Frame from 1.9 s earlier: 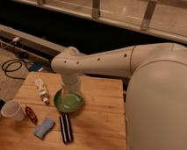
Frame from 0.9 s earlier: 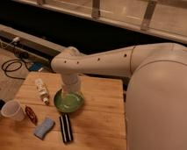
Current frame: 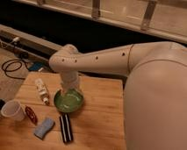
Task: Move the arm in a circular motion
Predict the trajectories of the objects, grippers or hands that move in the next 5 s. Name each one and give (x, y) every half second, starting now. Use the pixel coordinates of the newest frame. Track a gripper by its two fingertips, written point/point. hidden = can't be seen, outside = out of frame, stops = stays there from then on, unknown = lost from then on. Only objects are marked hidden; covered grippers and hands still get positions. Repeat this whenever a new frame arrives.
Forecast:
robot's right gripper: (65, 96)/(83, 94) (71, 81)/(87, 78) (73, 70)/(88, 66) (63, 72)/(78, 66) (51, 85)/(68, 78) (52, 105)/(72, 98) (67, 104)/(86, 99) (74, 86)/(91, 81) (69, 81)/(85, 75) (57, 90)/(74, 83) (36, 107)/(57, 97)

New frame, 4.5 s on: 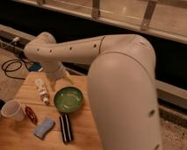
robot's right gripper: (57, 90)/(74, 83) (36, 107)/(57, 97) (38, 117)/(60, 109) (53, 110)/(74, 104) (62, 93)/(80, 88) (56, 77)/(72, 72) (50, 79)/(67, 74) (44, 99)/(64, 92) (53, 109)/(74, 104) (67, 95)/(85, 91) (70, 79)/(86, 74)

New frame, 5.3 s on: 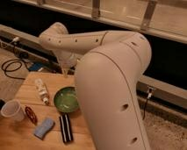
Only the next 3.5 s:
robot's right gripper: (68, 78)/(84, 72) (60, 89)/(77, 82) (58, 111)/(78, 104) (64, 114)/(84, 109) (70, 105)/(89, 101) (74, 88)/(91, 83) (66, 74)/(82, 68) (60, 78)/(76, 72)

